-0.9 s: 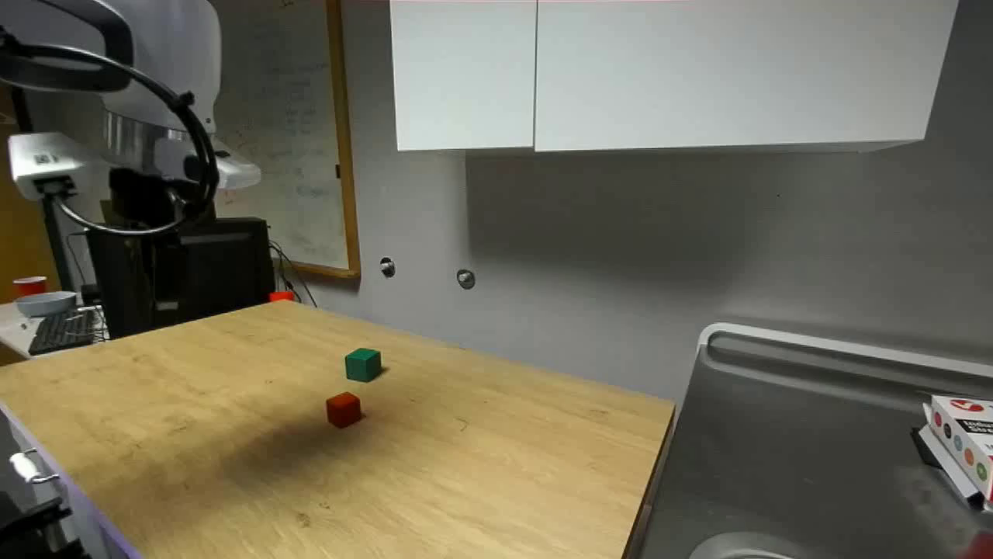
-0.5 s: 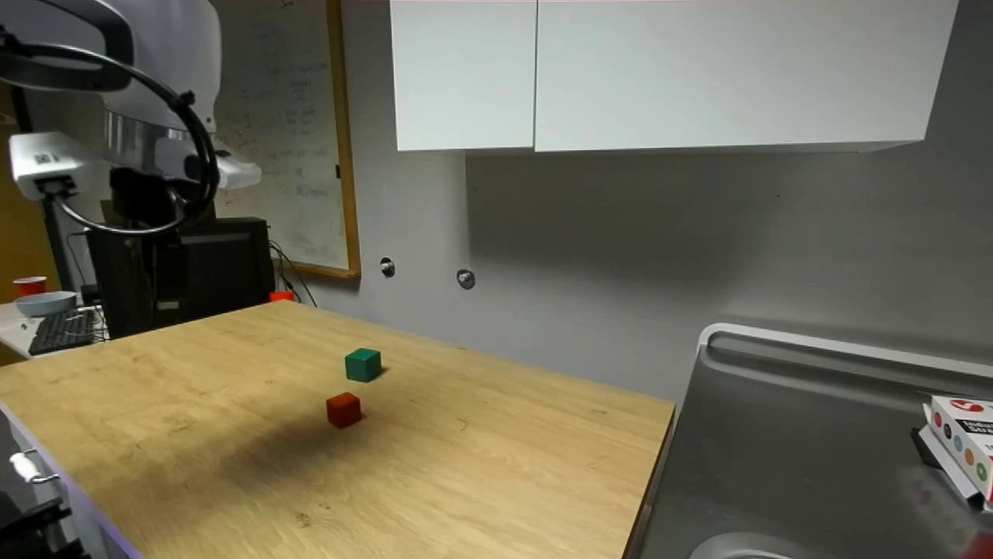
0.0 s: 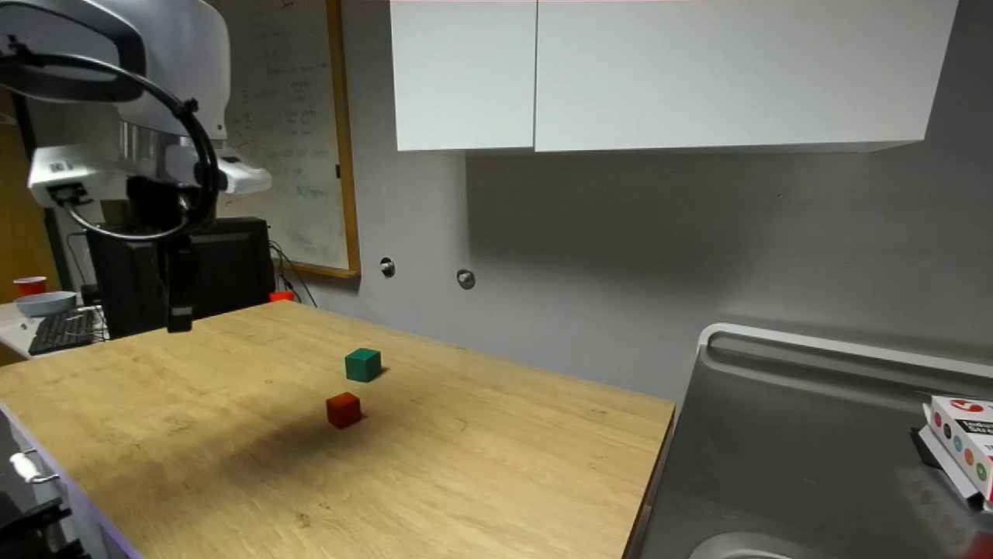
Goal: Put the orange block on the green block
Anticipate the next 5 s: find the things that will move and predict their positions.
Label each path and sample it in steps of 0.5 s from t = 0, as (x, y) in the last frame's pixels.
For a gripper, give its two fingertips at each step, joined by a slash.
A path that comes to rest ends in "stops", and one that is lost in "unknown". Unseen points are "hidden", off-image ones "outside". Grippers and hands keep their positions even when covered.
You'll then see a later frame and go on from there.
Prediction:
orange block: (343, 410) (343, 410) (343, 410) (343, 410) (345, 412) (350, 391) (355, 362) (347, 328) (348, 326) (352, 333) (351, 340)
gripper: (176, 334)/(165, 300) (256, 347)/(248, 320) (312, 368)/(301, 346) (347, 410)/(336, 387) (355, 432)/(347, 416) (366, 417)/(361, 407) (372, 377)/(365, 370) (360, 335)/(352, 331) (360, 332)/(351, 329) (364, 340)/(355, 336) (367, 352)/(358, 349)

